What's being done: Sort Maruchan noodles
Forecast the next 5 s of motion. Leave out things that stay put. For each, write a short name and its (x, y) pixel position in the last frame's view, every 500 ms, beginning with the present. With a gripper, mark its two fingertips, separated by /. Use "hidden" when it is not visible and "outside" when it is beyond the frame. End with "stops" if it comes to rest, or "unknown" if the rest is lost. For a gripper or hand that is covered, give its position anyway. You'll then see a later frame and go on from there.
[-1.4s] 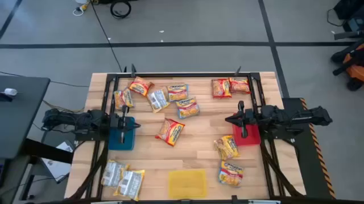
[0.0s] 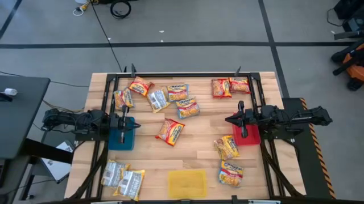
yellow noodle packet: (227, 147) (227, 147) (227, 147) (227, 147) (227, 147) (227, 147) (227, 147) (227, 147) (220, 146) (209, 144) (209, 144)
robot's right gripper: (224, 120)/(224, 119) (224, 120)/(224, 119) (224, 120)/(224, 119) (224, 120)/(224, 119) (224, 116)/(225, 115) (231, 111)/(231, 110) (218, 133)/(218, 132) (222, 152)/(222, 151) (224, 147)/(224, 146) (212, 137)/(213, 135) (213, 139)/(216, 132)

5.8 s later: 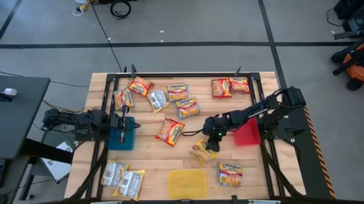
yellow noodle packet: (204, 152) (207, 139) (225, 123) (237, 117) (243, 118) (243, 115) (241, 111) (243, 113) (243, 116) stops
robot's right gripper: (206, 148)/(207, 145) (211, 135)/(211, 135) (230, 119)/(230, 119) (241, 116)/(241, 116) (250, 118)/(250, 117) (250, 121)/(250, 121) (244, 111)/(244, 111) (247, 117)/(247, 117) (246, 119)/(246, 118) (245, 115)/(245, 114) (249, 118)/(249, 117)

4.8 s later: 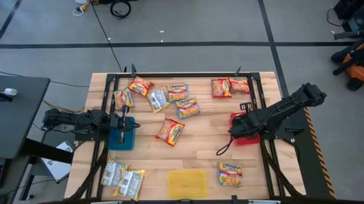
robot's right gripper: (246, 119)/(246, 119) (250, 115)/(250, 114) (245, 117)/(245, 116) (247, 122)/(247, 118) (245, 132)/(247, 128) (250, 128)/(250, 127) (248, 119)/(248, 119) (244, 125)/(245, 122) (216, 132)/(217, 130) (198, 135)/(198, 132) (192, 126)/(192, 123)

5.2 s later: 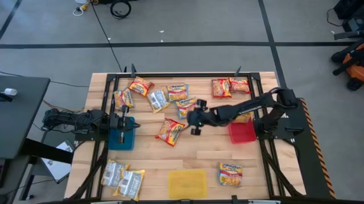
blue and yellow noodle packet: (188, 108) (189, 119) (190, 130) stops
red noodle packet: (170, 132) (167, 135) (165, 139) stops
yellow noodle packet with white label: (158, 100) (158, 100) (158, 100) (158, 100) (158, 100) (158, 100) (158, 100) (159, 101) (162, 105) (165, 109) (168, 114)
robot's left gripper: (141, 126)/(141, 127) (141, 126)/(141, 127) (141, 126)/(141, 127) (141, 126)/(141, 127) (135, 119)/(135, 120) (145, 109)/(145, 110) (154, 106)/(155, 110) (153, 100)/(152, 109) (161, 104)/(161, 108) (162, 110)/(162, 110) (162, 108)/(162, 108)
robot's right gripper: (188, 116)/(189, 112) (186, 115)/(187, 111) (187, 121)/(188, 116) (188, 136)/(188, 131) (188, 141)/(188, 136) (182, 135)/(182, 129) (180, 135)/(181, 130) (186, 145)/(187, 139) (186, 145)/(186, 140) (186, 139)/(186, 134) (181, 135)/(181, 126)

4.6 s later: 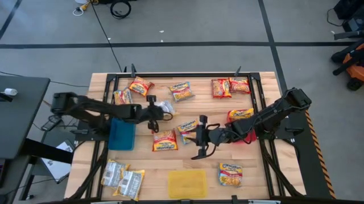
yellow noodle packet: (241, 116) (241, 116) (241, 116) (241, 116) (241, 116) (241, 116) (241, 116) (241, 116) (244, 113) (243, 108) (242, 105)
red plastic container: (242, 127) (242, 127) (242, 127) (242, 127) (242, 127) (242, 127) (242, 127) (242, 127) (245, 124) (243, 120) (242, 118)
yellow noodle packet with white label: (166, 110) (168, 116) (170, 114) (173, 108) (172, 113) (196, 117) (221, 120) (241, 122) (246, 121) (244, 117) (242, 114)
robot's left gripper: (162, 109)/(162, 109) (162, 109)/(162, 109) (165, 106)/(165, 106) (166, 108)/(166, 108) (166, 113)/(166, 114) (153, 110)/(153, 119) (157, 117)/(156, 125) stops
robot's right gripper: (186, 137)/(186, 131) (181, 136)/(181, 126) (173, 124)/(175, 113) (172, 112)/(177, 102) (173, 116)/(175, 111) (191, 125)/(193, 120) (235, 128)/(235, 123) (247, 125)/(248, 120) (248, 125)/(248, 121) (245, 118)/(245, 112) (245, 114)/(246, 106)

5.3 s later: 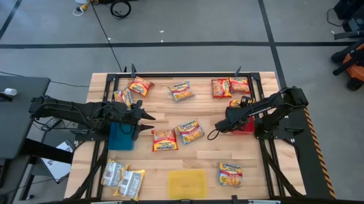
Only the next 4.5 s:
robot's left gripper: (156, 119)/(155, 127) (156, 120)/(155, 127) (144, 101)/(147, 108) (132, 93)/(140, 99) (131, 89)/(139, 94) (124, 93)/(132, 97) (144, 120)/(147, 127) (144, 164)/(141, 175) (132, 173)/(131, 184) (131, 177)/(126, 189)
robot's right gripper: (246, 113)/(248, 105) (233, 116)/(236, 107) (205, 127)/(208, 118) (187, 145)/(189, 135) (187, 147)/(188, 137) (190, 149)/(190, 139) (187, 140)/(189, 131) (184, 139)/(185, 129) (185, 142)/(186, 132) (186, 143)/(186, 133)

